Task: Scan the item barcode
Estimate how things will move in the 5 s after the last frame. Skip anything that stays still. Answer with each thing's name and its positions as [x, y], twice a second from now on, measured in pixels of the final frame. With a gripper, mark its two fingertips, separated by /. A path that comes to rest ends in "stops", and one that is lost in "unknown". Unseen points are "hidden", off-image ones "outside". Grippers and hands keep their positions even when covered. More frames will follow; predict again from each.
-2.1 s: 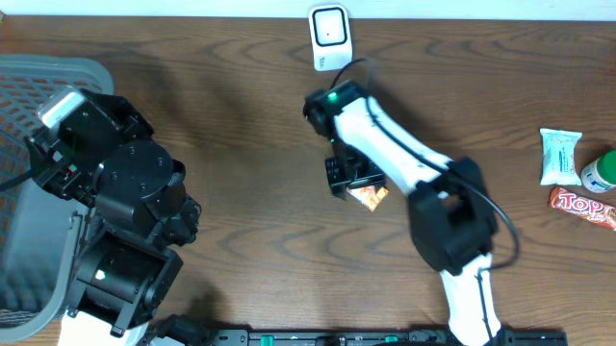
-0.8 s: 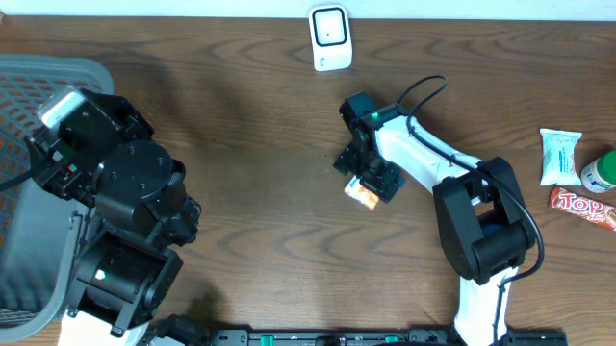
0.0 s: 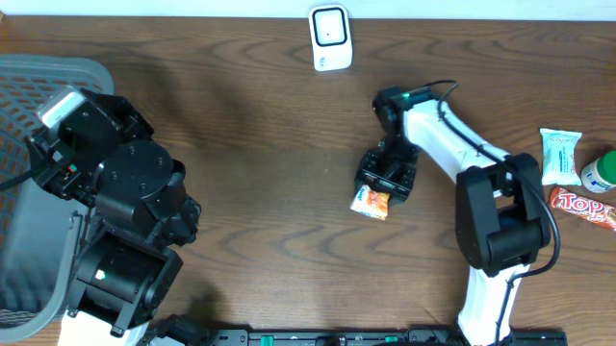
small orange and white packet: [371, 201] [383, 200] [375, 158] [361, 107] hidden hidden hidden hidden hidden hidden [559, 154]
robot's right gripper: [357, 194]/[383, 206] [373, 189]/[394, 203] [365, 170]/[380, 181] [348, 89]/[366, 93] [328, 34]/[348, 32] [321, 2]/outside [317, 9]/[337, 6] [329, 19]/[348, 18] [348, 36]/[364, 35] [515, 66]/[538, 70] [564, 135]/[583, 146]

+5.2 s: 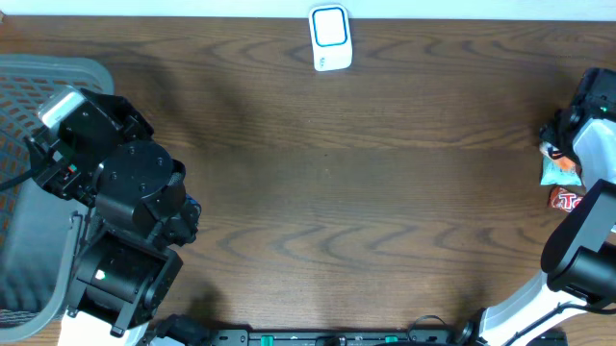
robot's right gripper: [557, 135]/[589, 158] [587, 61]/outside outside [597, 190]/outside [563, 287]/outside outside [515, 218]/[605, 207] [477, 185]/[543, 180] [471, 184]/[526, 189] [461, 193]/[512, 199] [460, 193]/[511, 198]

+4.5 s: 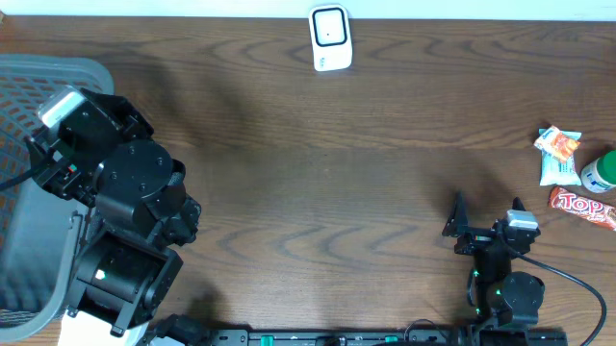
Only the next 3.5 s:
robot's left gripper: [32, 140]/[82, 95] [32, 140]/[82, 95] [25, 151]/[86, 97] [69, 166]/[134, 138] [118, 185]/[177, 179] [150, 190]/[201, 185] [158, 201]/[206, 194] [161, 201]/[209, 194]

